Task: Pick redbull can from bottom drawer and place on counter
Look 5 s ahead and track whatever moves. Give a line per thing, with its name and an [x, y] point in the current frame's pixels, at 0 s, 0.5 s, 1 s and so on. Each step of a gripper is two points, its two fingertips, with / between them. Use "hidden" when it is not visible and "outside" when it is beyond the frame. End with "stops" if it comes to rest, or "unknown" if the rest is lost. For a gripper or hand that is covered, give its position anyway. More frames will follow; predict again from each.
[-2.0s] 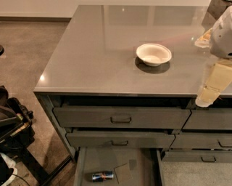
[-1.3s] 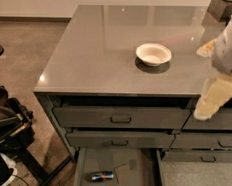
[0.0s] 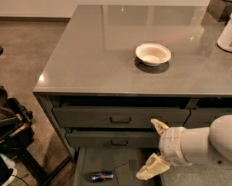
robot gripper: [152, 120]/[138, 177] [155, 118]/[139, 173] [152, 132]/[137, 181] [146, 146]/[133, 185] [142, 147]/[128, 185] [137, 148]/[123, 185] [128, 149]/[115, 185] [125, 154]/[112, 185] [121, 159]/[108, 185] [116, 163]/[104, 185] [113, 163]/[101, 185]

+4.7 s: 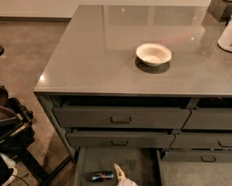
robot gripper: [115, 164]/[103, 185] [112, 162]/[100, 185] [109, 158]/[98, 185] [110, 156]/[98, 185] [113, 154]/[99, 185] [115, 152]/[100, 185] [113, 153]/[99, 185] [107, 153]/[96, 185] [106, 154]/[96, 185] [107, 155]/[97, 185] [109, 156]/[99, 185]

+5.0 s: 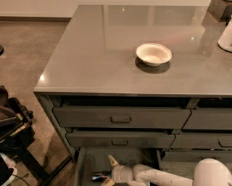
Red Bull can: [103, 177] [103, 177] [103, 177] [103, 177] [103, 177] [102, 176] [102, 175] [101, 175] [101, 175] [102, 175] [107, 166]
robot gripper: [109, 156]/[99, 185] [110, 157]/[100, 185] [109, 158]/[100, 185] [108, 159]/[100, 185] [107, 161]/[100, 185] [103, 165]/[99, 182] [101, 168]/[99, 180] [101, 169]/[99, 179] [101, 170]/[99, 179] [101, 170]/[99, 179] [107, 161]/[104, 170]

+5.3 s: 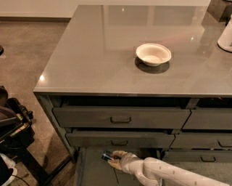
Red Bull can: [112, 157] [112, 157] [113, 157] [117, 155] [127, 147] [127, 145] [125, 139] [121, 128] [119, 122] [116, 115] [109, 99]
robot gripper: [113, 153]/[108, 161] [114, 152]/[109, 161] [115, 152]/[110, 161] [119, 150]/[114, 160] [129, 141]/[123, 153] [129, 139]/[123, 151] [127, 132]/[122, 146] [123, 121]/[118, 136] [121, 114]/[116, 130] [118, 107]/[113, 125] [110, 89]/[108, 108]

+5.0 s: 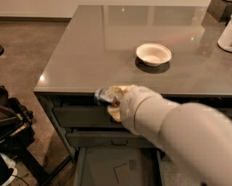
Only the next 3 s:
Red Bull can: [109, 99] [96, 88] [85, 82] [74, 79] [69, 71] [68, 71] [67, 72]
robot gripper: [110, 89]/[108, 108] [95, 78]/[96, 98] [83, 72]/[84, 91] [71, 69]/[74, 86] [66, 62]/[68, 77] [65, 62]/[67, 78] [64, 62]/[66, 78]

